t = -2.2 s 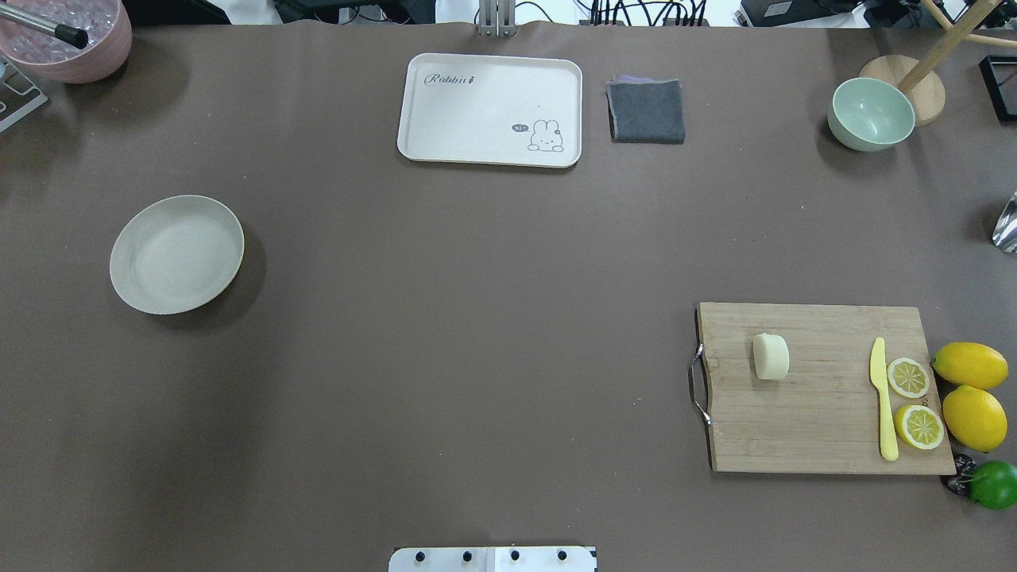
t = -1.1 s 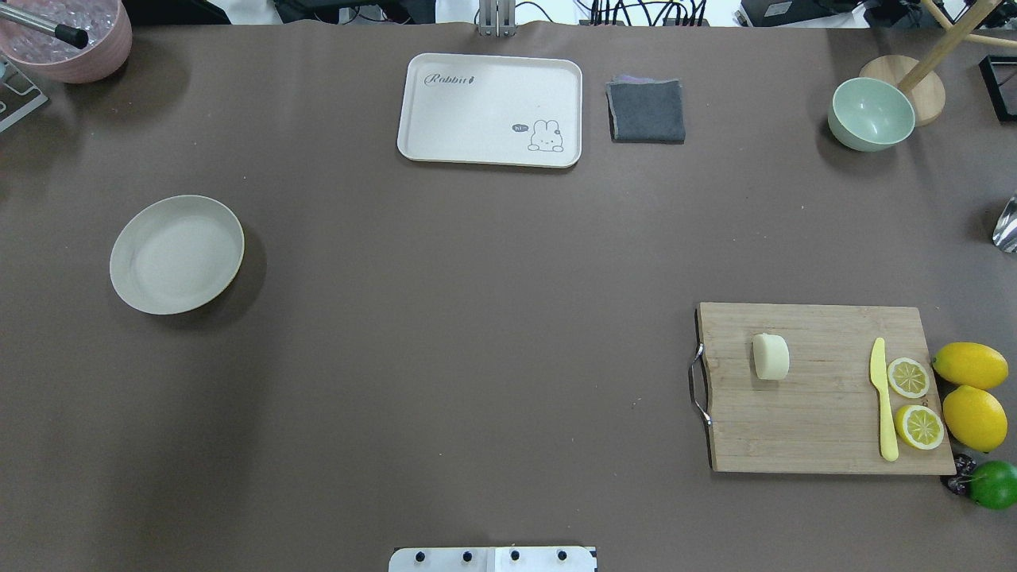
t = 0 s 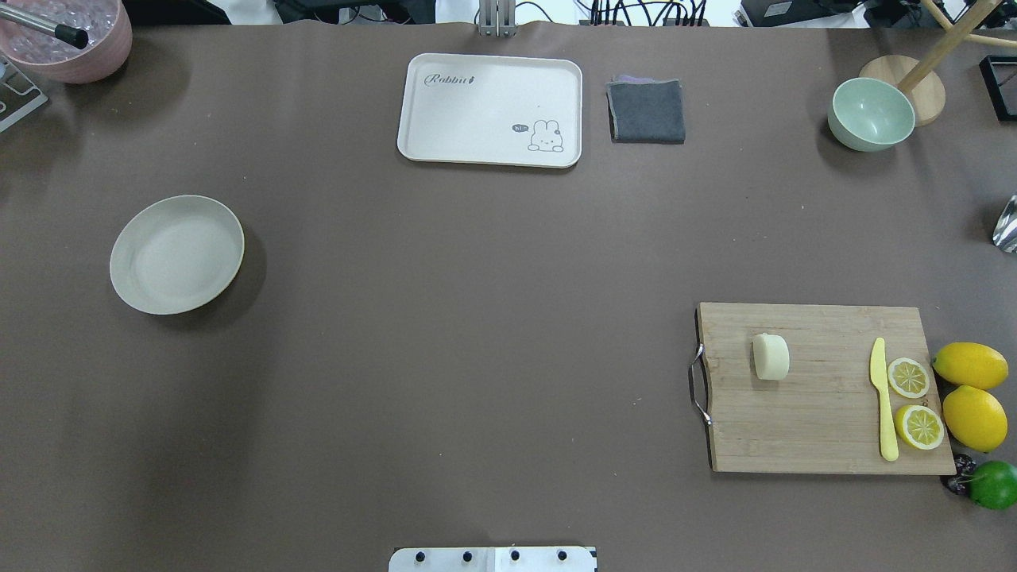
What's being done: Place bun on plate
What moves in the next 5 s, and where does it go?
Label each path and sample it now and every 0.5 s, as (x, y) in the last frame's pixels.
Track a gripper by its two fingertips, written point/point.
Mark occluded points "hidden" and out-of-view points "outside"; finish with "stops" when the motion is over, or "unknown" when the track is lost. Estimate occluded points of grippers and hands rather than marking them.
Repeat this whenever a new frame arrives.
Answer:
round cream plate: (176, 254) (176, 254) (177, 257) (179, 260) (198, 265) (308, 284) (419, 303) (481, 326) (521, 349) (515, 340) (512, 338)
robot's left gripper: outside outside (42, 216)/(94, 232) (97, 241)/(141, 255) (128, 254)/(135, 257) (173, 243)/(175, 243) (336, 286)/(338, 286) (448, 340)/(450, 340) (455, 345)/(458, 345) (450, 337)/(452, 337) (445, 332)/(448, 332)
robot's right gripper: outside outside outside outside outside outside (1010, 269)/outside (871, 304)/(933, 296) (784, 313)/(845, 307) (754, 329)/(814, 321) (745, 346)/(804, 339)

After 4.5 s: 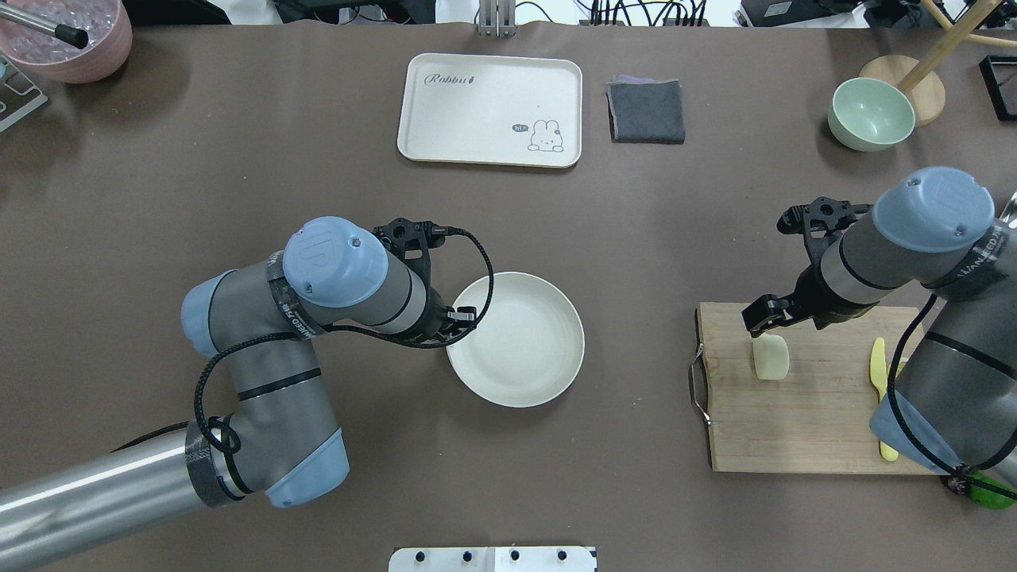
white steamed bun: (771, 356) (771, 357) (772, 357) (751, 347) (678, 322) (576, 308) (518, 321) (512, 335) stops
robot's left gripper: (450, 337)/(452, 337) (445, 332)/(447, 332) (423, 330)/(465, 327) (414, 328)/(470, 323) (349, 325)/(405, 318) (234, 298)/(292, 297) (191, 284)/(251, 285) (190, 283)/(250, 282) (192, 282)/(253, 281) (178, 274)/(239, 274) (55, 234)/(114, 243)
robot's right gripper: (754, 330)/(813, 322) (745, 346)/(804, 339) (749, 353)/(791, 348) (755, 351)/(766, 350) (676, 313)/(690, 311) (560, 300)/(575, 298) (507, 317)/(524, 315) (499, 335)/(522, 332) (496, 335)/(528, 330) (510, 300)/(564, 295) (706, 227)/(767, 220)

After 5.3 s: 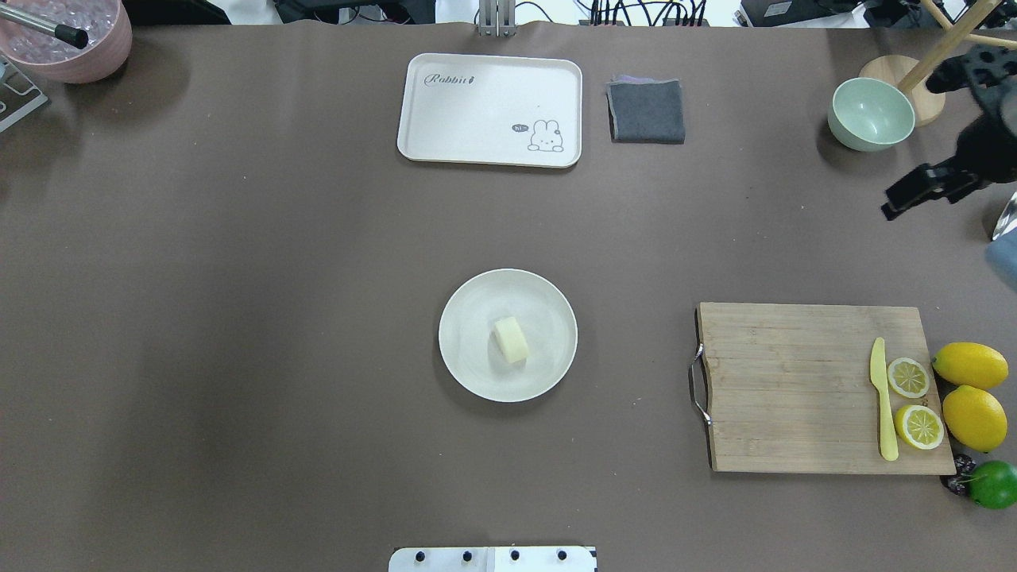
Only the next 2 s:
robot's right gripper: (886, 214)/(945, 198) outside outside stops

